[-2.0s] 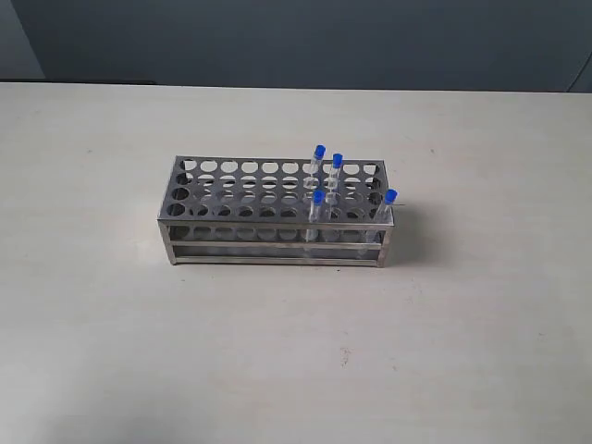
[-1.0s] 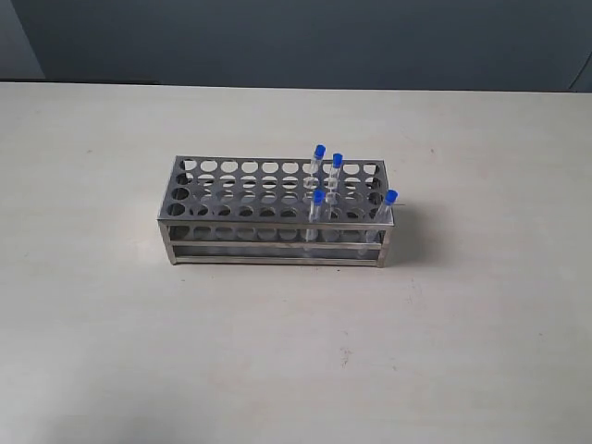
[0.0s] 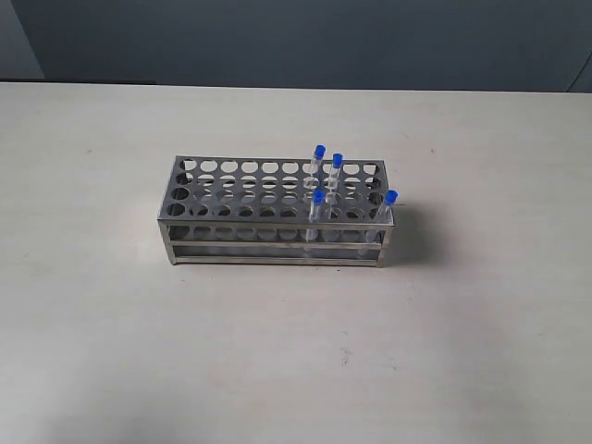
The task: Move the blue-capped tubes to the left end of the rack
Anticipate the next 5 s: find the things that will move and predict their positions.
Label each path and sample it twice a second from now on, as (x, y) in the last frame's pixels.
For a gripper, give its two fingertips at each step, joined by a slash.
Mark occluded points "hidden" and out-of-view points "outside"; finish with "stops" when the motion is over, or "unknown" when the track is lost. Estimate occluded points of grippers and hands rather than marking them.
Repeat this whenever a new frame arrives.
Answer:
blue-capped clear tube: (376, 225) (376, 225) (376, 225) (376, 225) (377, 227) (381, 158) (285, 94) (199, 137) (172, 154) (178, 150) (184, 146)
robot's right gripper: outside (497, 34)/(497, 34) (388, 185)/(388, 185) (368, 198)/(404, 181) (374, 211)/(386, 206) (381, 139)/(394, 134) (280, 71)/(292, 63) (188, 118)/(198, 111) (158, 136)/(168, 128) (170, 125)/(179, 116) (180, 144)/(189, 136)

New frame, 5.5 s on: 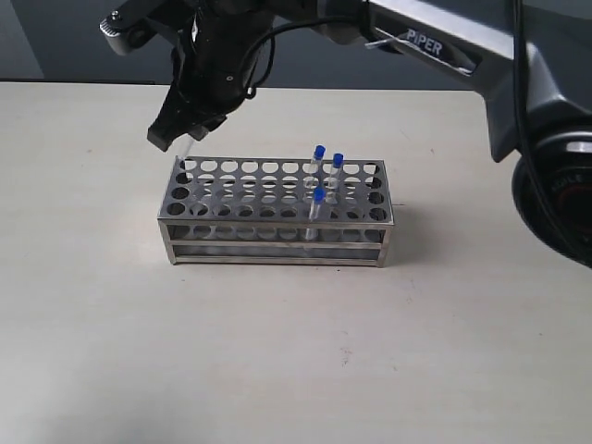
blue-capped clear tube: (190, 142) (191, 159) (191, 169) (189, 169) (190, 174) (190, 179) stops
robot's right gripper: (190, 136)/(199, 127) (194, 144)/(202, 136) (188, 144)/(196, 135) (176, 151)/(184, 143) (167, 141)/(176, 133) (175, 169)/(183, 162) (167, 193)/(194, 172) (197, 136)/(228, 113) (285, 152)/(316, 134) (307, 212)/(337, 194) (314, 207)/(322, 202)

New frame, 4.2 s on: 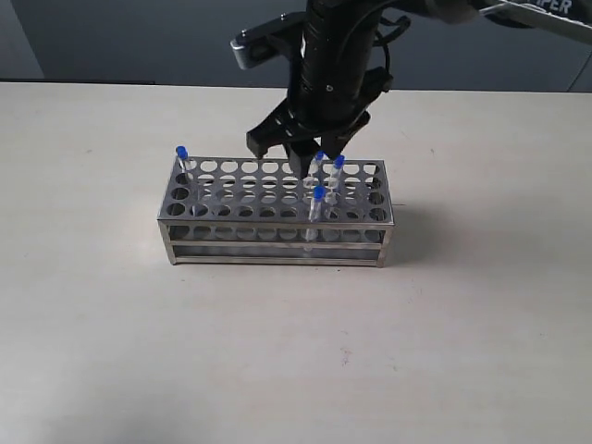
blue-capped clear tube: (313, 224) (312, 224) (311, 223) (310, 216) (255, 171) (201, 149) (188, 165) (188, 185) (189, 190) stops
robot's right gripper: (294, 176)/(326, 158) (320, 210)/(328, 205) (299, 215)/(323, 201) (294, 198)/(305, 192) (272, 109)/(283, 103) (171, 115)/(181, 107) (172, 138)/(181, 131) (169, 168)/(178, 161) (164, 182)/(186, 166) (165, 146)/(194, 128) (290, 105)/(318, 91)

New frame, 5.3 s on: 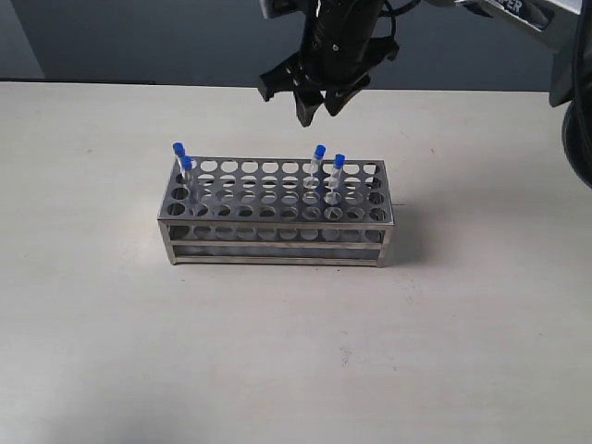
blue-capped clear tube: (312, 179) (312, 179) (312, 179) (312, 179) (312, 179) (313, 180) (310, 167) (315, 167) stops
robot's right gripper: (300, 125)/(328, 115) (303, 150)/(330, 139) (294, 157)/(322, 148) (304, 154)/(312, 152) (297, 161)/(318, 153) (314, 175)/(324, 171) (317, 127)/(318, 127) (317, 125)/(318, 124) (317, 120)/(320, 118) (318, 142)/(342, 129) (325, 163)/(349, 151)

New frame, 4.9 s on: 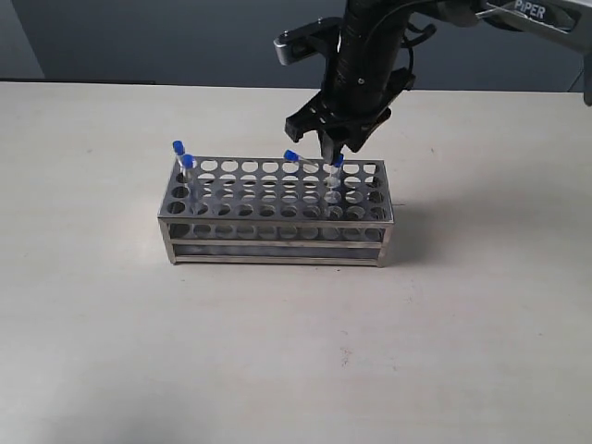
blue-capped clear tube: (333, 188) (333, 189) (334, 161) (255, 166) (192, 156) (178, 163) (182, 195) (179, 203) stops
robot's right gripper: (326, 163)/(349, 150) (326, 166)/(335, 162) (325, 135)/(335, 131) (259, 114)/(270, 108) (169, 123)/(178, 114) (160, 138)/(169, 129) (162, 176)/(171, 167) (149, 184)/(157, 176) (142, 202)/(167, 181) (141, 182)/(166, 162) (182, 136)/(206, 114)

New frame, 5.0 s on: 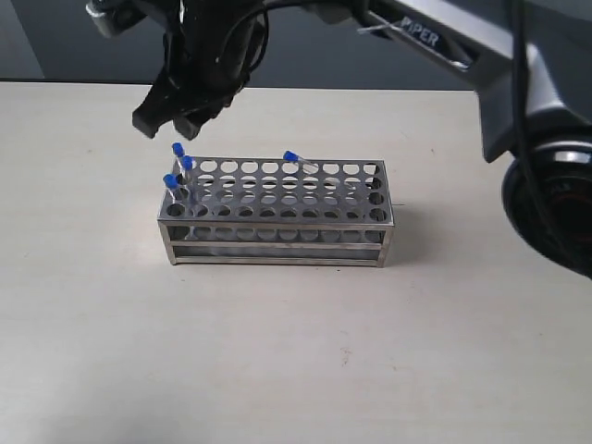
blue-capped clear tube: (316, 167) (316, 167) (316, 167) (316, 167) (316, 167) (316, 168) (310, 166) (280, 152) (250, 138) (212, 127) (168, 117)
robot's right gripper: (182, 136)/(206, 114) (276, 108)/(299, 91) (279, 140)/(299, 122) (280, 165)/(299, 147) (285, 171)/(294, 162) (279, 171)/(288, 162) (277, 171)/(285, 161) (253, 155)/(262, 146) (227, 129)/(235, 122) (184, 87)/(194, 81) (123, 57)/(135, 52)

